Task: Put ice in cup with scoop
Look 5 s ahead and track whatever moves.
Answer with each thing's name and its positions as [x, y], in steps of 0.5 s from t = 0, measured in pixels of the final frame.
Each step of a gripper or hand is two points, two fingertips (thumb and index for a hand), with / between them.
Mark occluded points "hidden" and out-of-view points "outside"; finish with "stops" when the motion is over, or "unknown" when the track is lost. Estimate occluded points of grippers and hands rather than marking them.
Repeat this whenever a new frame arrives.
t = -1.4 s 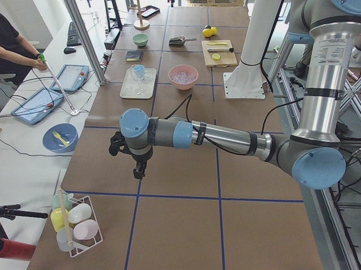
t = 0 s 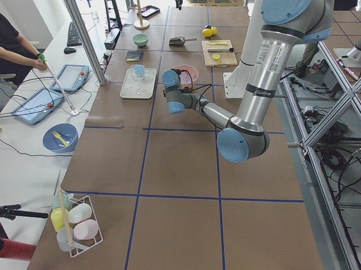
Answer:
metal ice scoop: [179, 40] [179, 40] [179, 40] [179, 40] [179, 40] [179, 40] [179, 40] [179, 40] [178, 40] [176, 40] [173, 46]
human hand on the left: [41, 55]/[42, 57] [41, 55]/[42, 57] [41, 55]/[42, 57] [41, 55]/[42, 57] [41, 55]/[42, 57] [41, 55]/[42, 57] [41, 55]/[42, 57] [41, 55]/[42, 58] [40, 55]/[41, 59] [38, 53]/[38, 58] [24, 39]/[23, 43]
robot's left gripper: [171, 97]/[185, 95] [177, 93]/[191, 92] [177, 93]/[190, 93] [177, 93]/[190, 92] [176, 92]/[189, 92] [176, 92]/[189, 92] [176, 92]/[189, 91] [175, 91]/[188, 91] [174, 90]/[187, 90] [172, 90]/[185, 90] [171, 90]/[184, 90]
robot's right gripper: [182, 10]/[180, 9] [183, 14]/[181, 12] [188, 25]/[186, 22] [193, 35]/[193, 31] [193, 39]/[193, 35] [192, 43]/[192, 38] [193, 45]/[193, 41] [194, 42]/[194, 41] [193, 38]/[193, 37] [190, 38]/[189, 37] [188, 41]/[186, 40]

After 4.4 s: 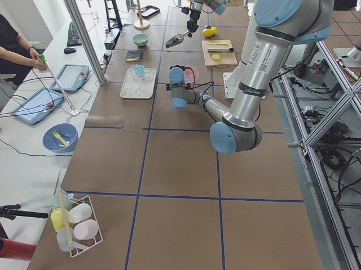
metal ice scoop: [177, 39] [173, 45] [177, 48] [181, 51] [184, 54] [187, 57] [188, 59] [188, 61] [188, 63] stops
human hand on the left: [39, 55]/[40, 60] [26, 41]/[25, 45] [24, 39]/[23, 43] stops
robot's right gripper: [191, 38]/[190, 37] [187, 40]/[186, 40] [190, 42]/[188, 41] [194, 39]/[191, 38] [195, 40]/[193, 39] [198, 42]/[195, 41] [197, 46]/[194, 45] [197, 47]/[195, 46] [198, 49]/[195, 48] [199, 50]/[196, 49] [198, 53]/[196, 52]

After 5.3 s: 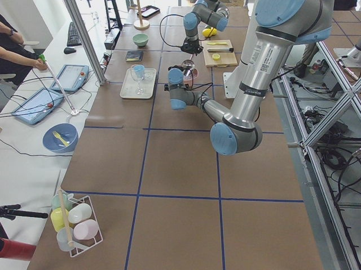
metal ice scoop: [188, 66] [187, 67] [186, 68] [185, 69] [183, 69] [182, 69] [180, 68] [179, 67] [179, 66] stops
robot's right gripper: [198, 55]/[195, 54] [196, 57]/[194, 57] [196, 59]/[193, 58] [194, 61]/[192, 60] [193, 63]/[191, 62] stops

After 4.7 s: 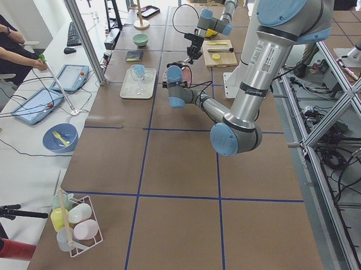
metal ice scoop: [179, 65] [180, 62] [177, 59] [167, 55] [156, 52] [153, 51] [151, 51] [152, 50] [153, 49] [155, 45] [159, 40]
robot's right gripper: [192, 64]/[190, 63] [192, 63]/[190, 62] [191, 59]/[189, 58] [181, 52]/[180, 51] [172, 52]/[171, 51] [169, 52]/[168, 51] [168, 48]/[167, 46] [168, 44]/[167, 43] [169, 42]/[168, 40] [170, 40]/[169, 38] [174, 35]/[173, 34]

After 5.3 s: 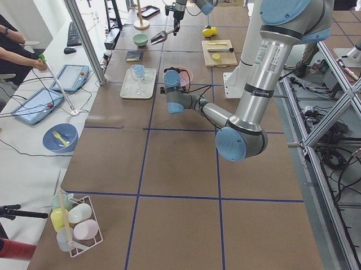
metal ice scoop: [161, 37] [167, 38] [173, 39] [176, 40] stops
robot's left gripper: [166, 93]/[180, 92] [167, 95]/[181, 94] [169, 96]/[184, 95] [170, 96]/[184, 95] [168, 97]/[182, 96] [156, 108]/[170, 106] [143, 144]/[157, 137] [131, 176]/[143, 162] [140, 188]/[148, 170] [148, 188]/[154, 169] [153, 191]/[158, 172]
robot's right gripper: [176, 35]/[176, 34] [184, 33]/[184, 32] [189, 40]/[190, 38] [190, 44]/[191, 42] [191, 44]/[191, 40] [190, 37]/[190, 33] [184, 20]/[183, 15] [178, 9]/[176, 4] stops

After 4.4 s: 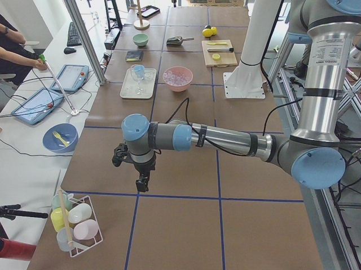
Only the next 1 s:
robot's left gripper: [146, 189]/[153, 170] [153, 190]/[158, 171] [150, 196]/[156, 176]

